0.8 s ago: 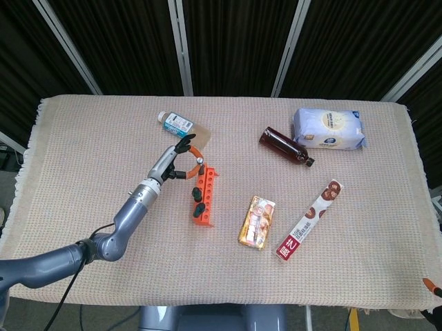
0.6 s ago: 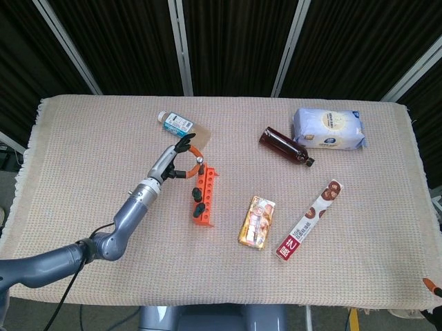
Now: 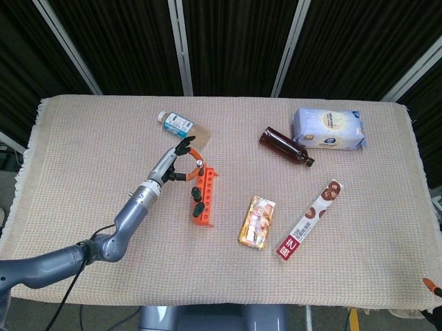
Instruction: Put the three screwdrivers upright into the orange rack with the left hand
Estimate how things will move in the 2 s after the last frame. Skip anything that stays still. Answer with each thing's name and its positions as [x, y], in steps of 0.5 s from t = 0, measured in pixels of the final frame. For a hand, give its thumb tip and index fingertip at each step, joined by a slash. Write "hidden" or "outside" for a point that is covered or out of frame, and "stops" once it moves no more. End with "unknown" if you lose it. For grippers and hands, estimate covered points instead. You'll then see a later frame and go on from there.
left robot hand: [200, 167]/[202, 161] [200, 169]/[203, 163] [198, 169]/[204, 153] [184, 165]/[181, 131] [108, 188]/[102, 152]
right robot hand: [423, 279]/[441, 231] [422, 279]/[441, 231] [422, 278]/[441, 230] [421, 276]/[441, 227] [409, 266]/[426, 218]

